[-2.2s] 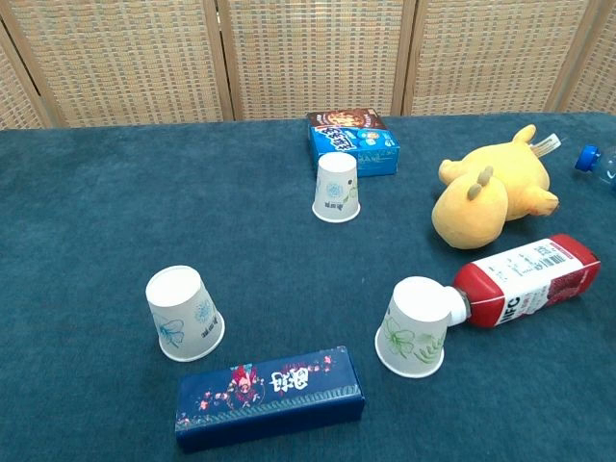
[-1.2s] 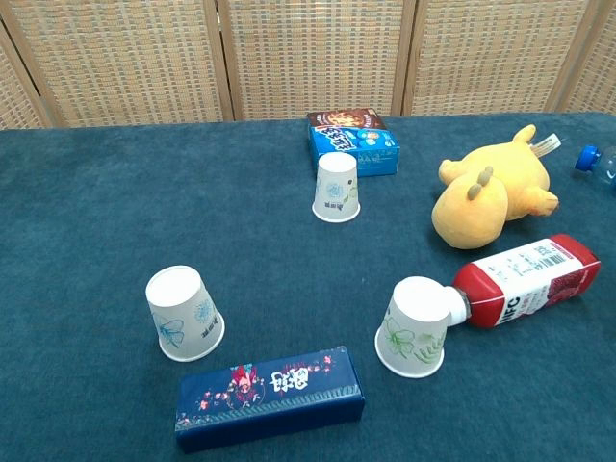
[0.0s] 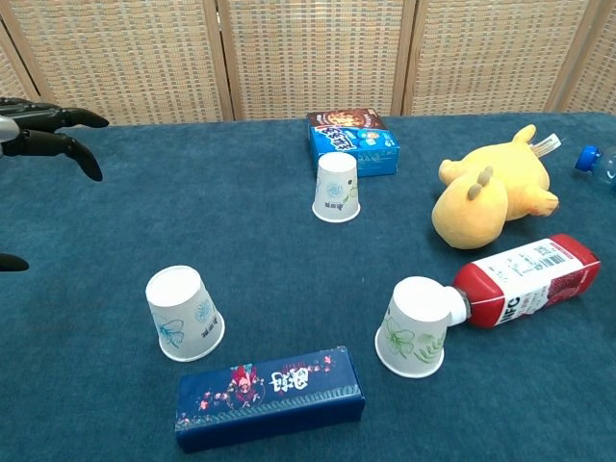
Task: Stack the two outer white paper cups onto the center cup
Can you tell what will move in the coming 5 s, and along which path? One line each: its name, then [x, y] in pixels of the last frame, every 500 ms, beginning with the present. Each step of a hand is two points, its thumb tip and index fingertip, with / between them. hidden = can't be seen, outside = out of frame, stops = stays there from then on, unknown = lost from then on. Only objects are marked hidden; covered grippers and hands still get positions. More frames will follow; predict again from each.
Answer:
white paper cup with blue flowers: [185, 314] [185, 314] [185, 314] [184, 314] [190, 270] [223, 178] [284, 135] [339, 136] [339, 158] [337, 179] [337, 183]
left robot hand: [27, 266]/[99, 179] [91, 294]/[155, 222] [129, 310]/[188, 244] [147, 320]/[196, 265] [160, 274]/[195, 228] [197, 181]/[224, 134] [263, 137]/[283, 93] [323, 136]/[341, 96] [326, 146]/[350, 103] [309, 138]/[343, 76] [165, 166]/[203, 79]

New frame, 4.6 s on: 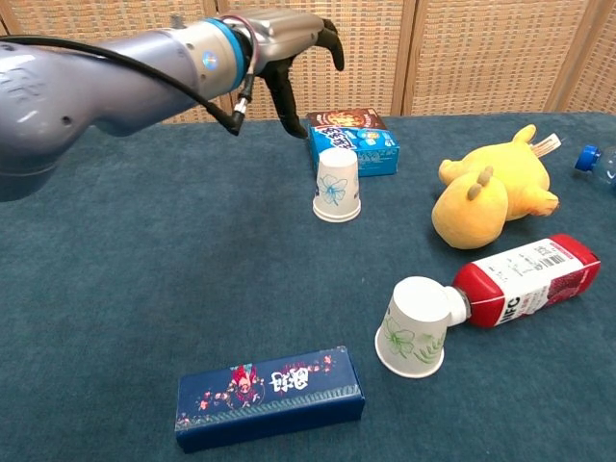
white paper cup with green leaves: [414, 327] [414, 327] [414, 327] [414, 327] [414, 327] [414, 327] [414, 327] [411, 283] [394, 213] [347, 144] [335, 140]
left robot hand: [305, 136]/[341, 69] [129, 173]/[169, 81] outside outside outside outside outside outside outside outside outside
right robot hand: outside outside outside [581, 315]/[506, 197] [499, 326]/[433, 229] [462, 346]/[405, 263] [446, 346]/[401, 279] [439, 301]/[404, 235] [418, 229]/[392, 165] [364, 156]/[346, 97] [349, 150]/[336, 99]

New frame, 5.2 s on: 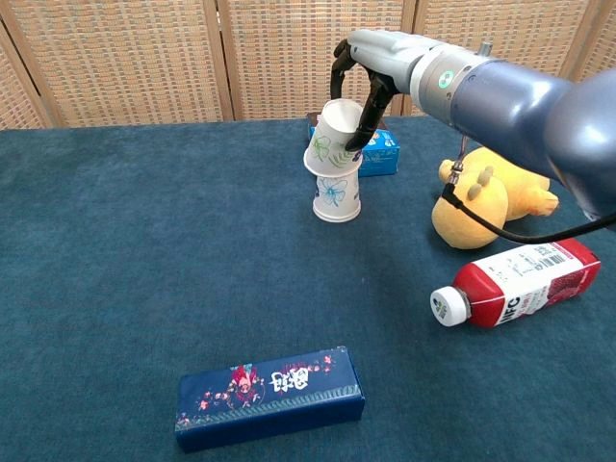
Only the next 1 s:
white paper cup with green leaves: [335, 139] [337, 167] [338, 179]
right robot hand: [347, 147]/[336, 99] [354, 158]/[335, 108] [388, 168]/[361, 107]

